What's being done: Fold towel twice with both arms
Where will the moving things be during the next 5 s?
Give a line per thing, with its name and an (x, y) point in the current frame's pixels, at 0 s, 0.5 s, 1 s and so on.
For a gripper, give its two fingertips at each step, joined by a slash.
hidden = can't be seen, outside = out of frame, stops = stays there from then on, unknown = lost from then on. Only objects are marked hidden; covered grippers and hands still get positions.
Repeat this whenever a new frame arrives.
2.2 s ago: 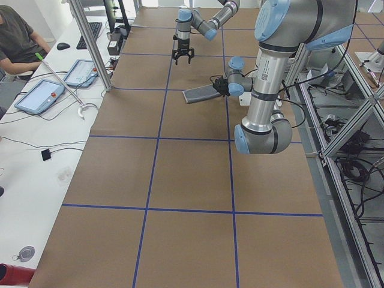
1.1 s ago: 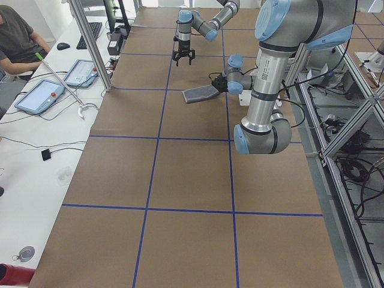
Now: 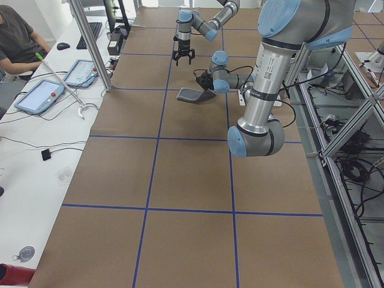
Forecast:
grey towel: (196, 95) (192, 94) (188, 94) (185, 94) (182, 95) (181, 95) (180, 96) (179, 96) (179, 96) hidden hidden
robot's left gripper: (207, 89)/(207, 89) (196, 84)/(196, 84) (185, 84)/(185, 84) (179, 85)/(179, 85) (176, 85)/(176, 85) (175, 88)/(175, 88) (171, 89)/(170, 88) (170, 88)/(161, 79) (168, 89)/(159, 79) (169, 97)/(160, 86) (169, 106)/(160, 95)
robot's right gripper: (177, 66)/(189, 65) (176, 63)/(188, 62) (177, 62)/(188, 61) (177, 62)/(188, 61) (177, 62)/(188, 61) (177, 62)/(188, 61) (176, 62)/(188, 61) (177, 62)/(188, 61) (176, 65)/(188, 63) (173, 70)/(185, 70) (167, 77)/(179, 77)

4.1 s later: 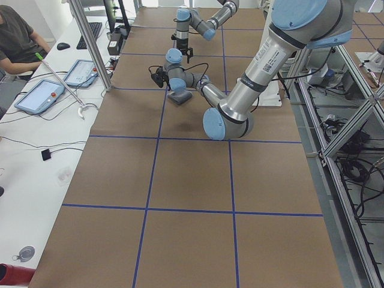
robot's left gripper: (168, 90)/(159, 79) (169, 99)/(160, 88) (169, 107)/(160, 95) stops
robot's right gripper: (176, 65)/(188, 64) (172, 71)/(184, 70) (166, 78)/(178, 78) (168, 84)/(178, 84) (174, 88)/(181, 87) (175, 89)/(181, 87) (176, 89)/(181, 87) (177, 90)/(181, 88) stops

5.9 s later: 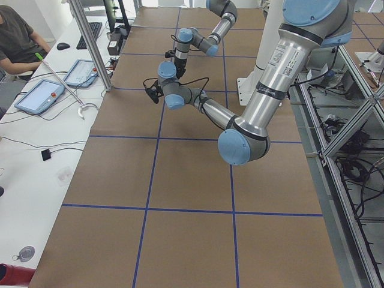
robot's left gripper: (169, 104)/(160, 93) (169, 104)/(160, 93) (169, 104)/(160, 93) (169, 104)/(160, 93) (170, 104)/(160, 93) (169, 104)/(160, 92) (169, 102)/(160, 91) (168, 95)/(159, 83) (173, 90)/(165, 79) (178, 91)/(170, 80) (177, 94)/(170, 84)
robot's right gripper: (176, 84)/(176, 84) (173, 82)/(173, 82) (171, 82)/(171, 82) (170, 83)/(170, 83) (169, 84)/(170, 83) (169, 84)/(170, 84) (165, 83)/(171, 79) (160, 71)/(168, 67) (159, 56)/(168, 53) (159, 53)/(168, 50) (159, 53)/(168, 50)

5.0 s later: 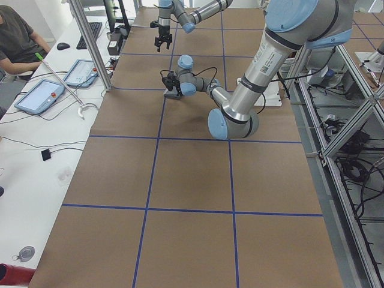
robot's left gripper: (177, 95)/(170, 84) (177, 96)/(170, 86) (177, 96)/(170, 86) (177, 97)/(170, 87) (178, 98)/(170, 87) (179, 106)/(172, 94) (173, 119)/(171, 106) (164, 142)/(168, 129) (156, 160)/(162, 145) (148, 182)/(155, 164) (153, 191)/(158, 172)
robot's right gripper: (159, 53)/(168, 50) (159, 53)/(167, 50) (159, 53)/(167, 50) (159, 53)/(167, 50) (159, 52)/(167, 50) (159, 47)/(167, 45) (162, 38)/(168, 35) (173, 28)/(176, 24) (179, 21)/(180, 16) (181, 17)/(181, 11) (182, 15)/(182, 10)

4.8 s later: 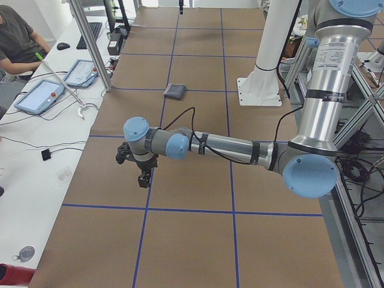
robot's left gripper: (149, 188)/(155, 169) (156, 194)/(160, 174) (154, 196)/(158, 175) (157, 203)/(160, 181) (164, 207)/(166, 185) (166, 209)/(168, 187) (162, 205)/(164, 183) stops

